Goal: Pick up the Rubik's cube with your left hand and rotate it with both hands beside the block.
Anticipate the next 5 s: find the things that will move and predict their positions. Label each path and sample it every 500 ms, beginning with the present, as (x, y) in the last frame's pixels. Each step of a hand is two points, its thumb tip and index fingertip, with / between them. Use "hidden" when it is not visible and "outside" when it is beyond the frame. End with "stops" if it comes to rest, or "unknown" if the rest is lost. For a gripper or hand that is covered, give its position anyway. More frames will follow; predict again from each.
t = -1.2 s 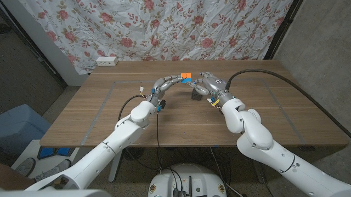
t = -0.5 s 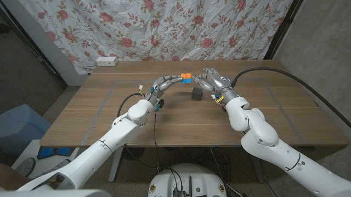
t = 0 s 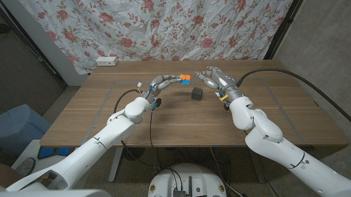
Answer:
Rubik's cube: (185, 79) (184, 82) (183, 84) (182, 85) (181, 87) (178, 89) (177, 92) (175, 95) (174, 97) (173, 100) (172, 101)
left robot hand: (182, 80)/(180, 77) (182, 81)/(180, 78) (180, 83)/(180, 79) (179, 84)/(180, 80) (178, 85)/(180, 81) (176, 87)/(178, 83) (174, 90)/(176, 86) (173, 94)/(175, 89) (171, 96)/(175, 91) (171, 99)/(174, 93) (170, 101)/(173, 95)
right robot hand: (195, 72)/(201, 73) (201, 69)/(203, 70) (207, 67)/(207, 66) (213, 66)/(213, 64) (219, 67)/(217, 63) (222, 69)/(221, 63) (224, 74)/(221, 64) (225, 78)/(222, 66) (224, 80)/(223, 67) (223, 82)/(223, 70) (222, 84)/(222, 72)

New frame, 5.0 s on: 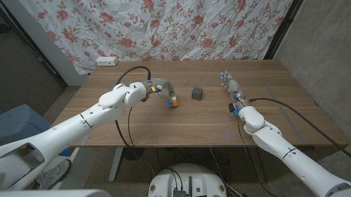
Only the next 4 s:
left robot hand: (170, 101)/(173, 95) (169, 101)/(173, 95) (169, 102)/(173, 94) (169, 103)/(173, 92) (171, 104)/(172, 90) (172, 102)/(171, 87) (171, 96)/(168, 84) (169, 89)/(165, 80) (167, 82)/(162, 77)

